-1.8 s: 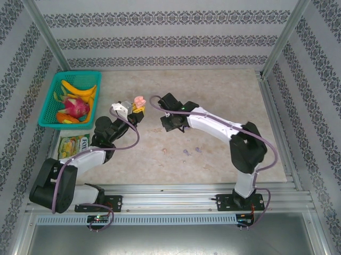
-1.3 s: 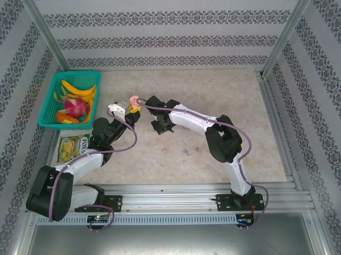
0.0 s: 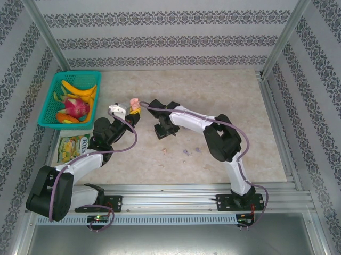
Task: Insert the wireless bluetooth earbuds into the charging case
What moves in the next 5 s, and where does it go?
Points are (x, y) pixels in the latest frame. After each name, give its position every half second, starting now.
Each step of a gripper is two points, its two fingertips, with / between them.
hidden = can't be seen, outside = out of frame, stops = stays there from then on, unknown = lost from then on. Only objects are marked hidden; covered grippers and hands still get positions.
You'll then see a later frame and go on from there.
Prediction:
robot's right gripper: (163, 135)/(171, 132) (166, 129)/(176, 132) (165, 131)/(173, 136) (162, 132)/(170, 136) (164, 134)/(170, 137) (166, 136)/(170, 137) (166, 135)/(169, 134) stops

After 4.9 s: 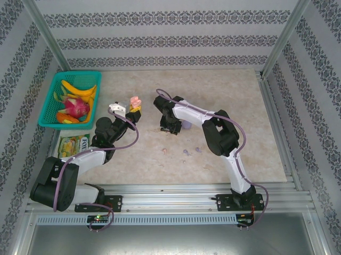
robot's right gripper: (167, 132)/(173, 133) (166, 133)/(172, 135) (167, 133)/(172, 135) (168, 133)/(172, 135) (168, 133)/(173, 134) (169, 133)/(172, 134) (171, 134)/(174, 133) (170, 138)/(178, 136) (167, 128)/(185, 126) (169, 129)/(179, 130) (169, 134)/(176, 135)

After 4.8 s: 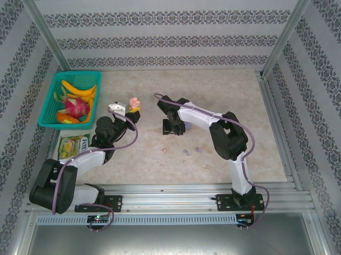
pink charging case: (135, 103) (135, 103) (135, 103) (135, 103) (136, 103) (136, 104) (138, 105) (140, 106) (135, 105) (121, 100) (120, 100)
pink earbud: (172, 135) (172, 135) (173, 135) (174, 135) hidden hidden hidden (158, 139) (154, 141) (154, 141) hidden
robot's left gripper: (136, 106)/(139, 108) (136, 107)/(139, 108) (136, 106)/(139, 108) (137, 106)/(139, 108) (137, 107)/(140, 108) (138, 107)/(140, 108) (139, 108)/(142, 109) (141, 110)/(144, 111) (136, 108)/(139, 109) (124, 104)/(127, 104) (122, 104)/(125, 104)
robot's right gripper: (168, 134)/(176, 134) (169, 133)/(176, 133) (170, 134)/(176, 134) (172, 134)/(176, 134) (173, 134)/(175, 134) (176, 131)/(178, 131) (176, 127)/(177, 127) (172, 128)/(174, 128) (164, 132)/(170, 132) (153, 136)/(159, 133) (150, 142)/(155, 138)

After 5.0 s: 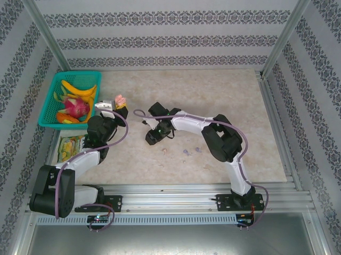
pink charging case: (120, 100) (120, 100) (120, 100) (120, 100) (120, 100) (120, 100) (130, 103) (140, 105) (155, 99) (161, 97) (160, 92)
robot's left gripper: (122, 104)/(125, 104) (122, 104)/(125, 104) (122, 104)/(125, 104) (122, 104)/(125, 104) (122, 104)/(125, 104) (122, 104)/(125, 104) (125, 105)/(128, 106) (140, 110)/(142, 111) (157, 103)/(158, 105) (164, 101)/(166, 104) (162, 96)/(164, 99)
robot's right gripper: (150, 142)/(155, 138) (150, 143)/(155, 139) (151, 143)/(155, 139) (152, 143)/(155, 139) (153, 142)/(155, 140) (162, 137)/(164, 136) (169, 127)/(171, 126) (170, 104)/(172, 103) (169, 89)/(172, 88) (164, 88)/(167, 87) (164, 87)/(167, 86)

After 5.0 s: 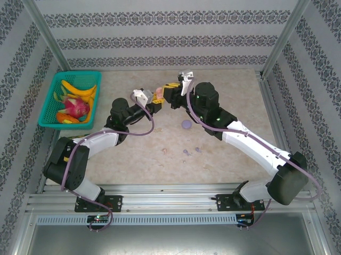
pink charging case: (160, 92) (161, 91) (161, 90) (162, 89) (162, 89) (162, 89) (162, 90) (162, 90) (161, 91) (153, 91) (145, 90)
pink earbud: (162, 87) (162, 87) (162, 86) (163, 86) (161, 86) (161, 86) (161, 87) (161, 89) (160, 92) (152, 92) (144, 91)
robot's left gripper: (162, 96)/(164, 99) (163, 93)/(166, 96) (164, 93)/(166, 96) (164, 92)/(167, 95) (165, 92)/(167, 95) (165, 92)/(167, 95) (164, 93)/(167, 96) (164, 92)/(167, 95) (162, 94)/(164, 97) (150, 94)/(152, 96) (145, 93)/(148, 96)
robot's right gripper: (164, 88)/(167, 86) (163, 84)/(166, 83) (162, 85)/(165, 84) (164, 86)/(167, 85) (162, 86)/(165, 85) (161, 87)/(164, 86) (158, 92)/(163, 89) (164, 86)/(173, 82) (182, 91)/(192, 92) (165, 140)/(176, 141) (160, 147)/(168, 145)

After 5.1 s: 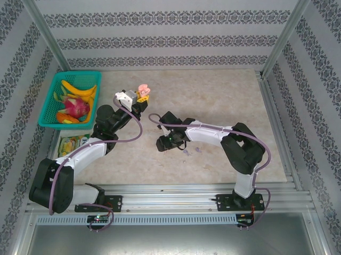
pink earbud: (165, 151) hidden hidden hidden (165, 149) (164, 148) hidden hidden (166, 144) stops
robot's right gripper: (161, 148)/(168, 146) (161, 151)/(167, 148) (162, 152)/(167, 149) (166, 150)/(169, 149) (170, 146)/(173, 145) (171, 147)/(174, 145) (165, 145)/(173, 141) (164, 138)/(174, 142) (165, 145)/(173, 150) (167, 144)/(174, 148) (166, 144)/(172, 148)

